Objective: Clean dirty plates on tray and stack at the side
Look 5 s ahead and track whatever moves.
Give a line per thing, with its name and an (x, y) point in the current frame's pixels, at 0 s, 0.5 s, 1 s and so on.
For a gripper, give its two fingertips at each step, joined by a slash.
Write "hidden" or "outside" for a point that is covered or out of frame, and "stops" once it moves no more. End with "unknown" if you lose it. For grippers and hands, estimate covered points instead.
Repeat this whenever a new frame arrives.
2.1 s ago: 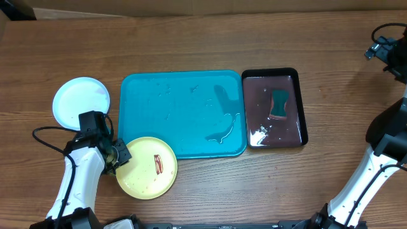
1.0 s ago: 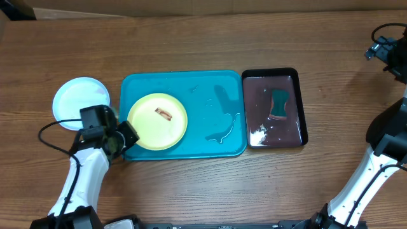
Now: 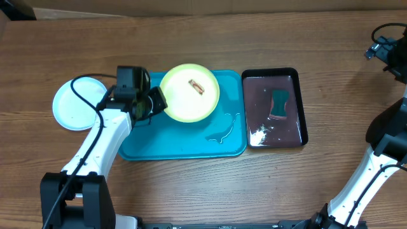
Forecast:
yellow plate: (189, 93) (197, 104) stops
robot's left gripper: (162, 102)/(162, 102) (169, 111)/(169, 111) (165, 105)/(165, 105) (164, 104)/(166, 104) (162, 106)/(170, 104) (163, 112)/(170, 110) stops
robot's right gripper: (370, 60)/(397, 78) (370, 60)/(397, 78) (370, 60)/(397, 78) (370, 60)/(397, 78) (369, 53)/(395, 72) (341, 58)/(347, 68) (294, 64)/(313, 72) (273, 102)/(294, 105) (278, 114)/(280, 114) (269, 107)/(285, 109) (264, 100)/(285, 102)

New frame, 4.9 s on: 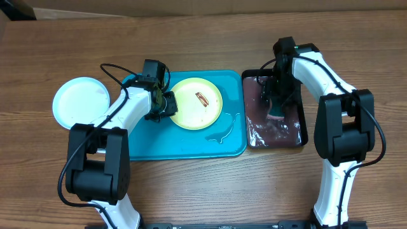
green and pink sponge: (277, 106) (278, 106) (279, 107) (279, 107) (278, 108) (277, 109) (277, 111) (283, 99) (282, 98) (279, 101) (280, 102)
robot's right gripper: (265, 102)/(286, 104) (273, 97)/(274, 97) (265, 101)/(284, 103) (270, 108)/(283, 108) (272, 108)/(281, 108) (270, 108)/(281, 109) (275, 112)/(276, 112) (285, 92)/(285, 92) (280, 94)/(280, 94) (279, 98)/(279, 98) (280, 101)/(280, 101)

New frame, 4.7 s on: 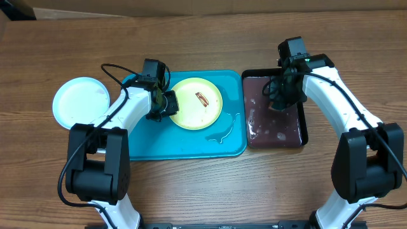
green and pink sponge: (279, 101) (281, 104) (277, 101) (275, 95) (273, 89) (273, 86) hidden (215, 98) stops
robot's right gripper: (279, 99)/(279, 99) (281, 102)/(281, 102) (279, 97)/(279, 97) (280, 98)/(280, 98) (274, 79)/(275, 79) (261, 71)/(261, 71) (211, 81)/(211, 81) (214, 98)/(219, 96) (211, 100)/(221, 95) (216, 100)/(216, 100) (214, 99)/(214, 99)

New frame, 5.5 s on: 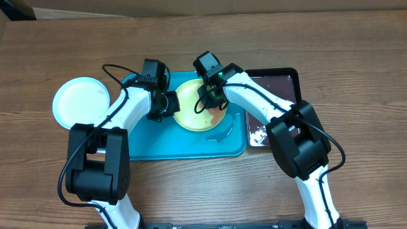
yellow plate: (200, 105) (198, 107) (199, 107) (200, 108) (200, 108) (200, 108) (200, 108) (200, 108) (200, 108) (200, 110) (205, 83)
green and pink sponge: (214, 102) (207, 106) (204, 92) (204, 100) (198, 112) (231, 94) (280, 95) (283, 102) stops
robot's left gripper: (172, 111)/(172, 111) (171, 111)/(171, 111) (171, 111)/(171, 111) (171, 111)/(172, 111) (172, 111)/(172, 111) (172, 111)/(172, 111) (172, 111)/(172, 111) (170, 112)/(174, 111) (172, 113)/(178, 112) (172, 112)/(172, 112) (178, 83)/(178, 83)
robot's right gripper: (212, 101)/(212, 101) (206, 110)/(206, 110) (206, 92)/(206, 92) (207, 103)/(207, 103) (198, 118)/(198, 118) (230, 93)/(230, 93) (280, 97)/(280, 97) (275, 99)/(293, 99) (309, 75)/(338, 84) (322, 76)/(351, 87) (322, 76)/(351, 87)

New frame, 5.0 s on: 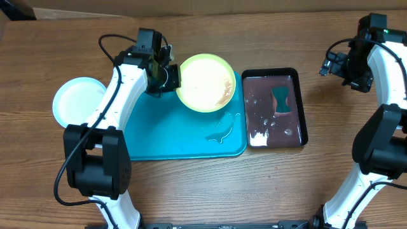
yellow plate: (205, 83) (228, 80) (254, 88) (276, 77) (279, 70) (272, 63) (272, 63) (276, 78) (263, 94) (174, 64) (70, 88)
robot's left gripper: (178, 83)/(178, 83) (201, 78)/(201, 78) (227, 80)/(227, 80) (254, 69)/(254, 69) (262, 61)/(263, 61) (260, 59)/(260, 59) (258, 60)/(258, 60) (256, 72)/(256, 72) (243, 88)/(243, 88) (134, 76)/(134, 76) (48, 113)/(49, 112)

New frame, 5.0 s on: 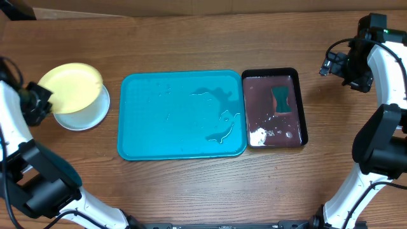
yellow plate: (70, 88) (67, 94) (75, 101) (82, 103) stops
robot's left gripper: (48, 113)/(49, 112) (49, 117)/(49, 117) (56, 122)/(56, 121) (56, 123)/(66, 108) (91, 104)/(112, 87) (130, 95)/(155, 84) (135, 94)/(160, 84) stops
robot's right gripper: (322, 76)/(351, 87) (322, 76)/(351, 87) (322, 76)/(351, 87) (322, 76)/(351, 87) (322, 76)/(351, 87) (322, 76)/(351, 87) (322, 76)/(351, 87) (310, 72)/(340, 81) (296, 57)/(339, 55) (365, 140)/outside (318, 132)/(363, 119)

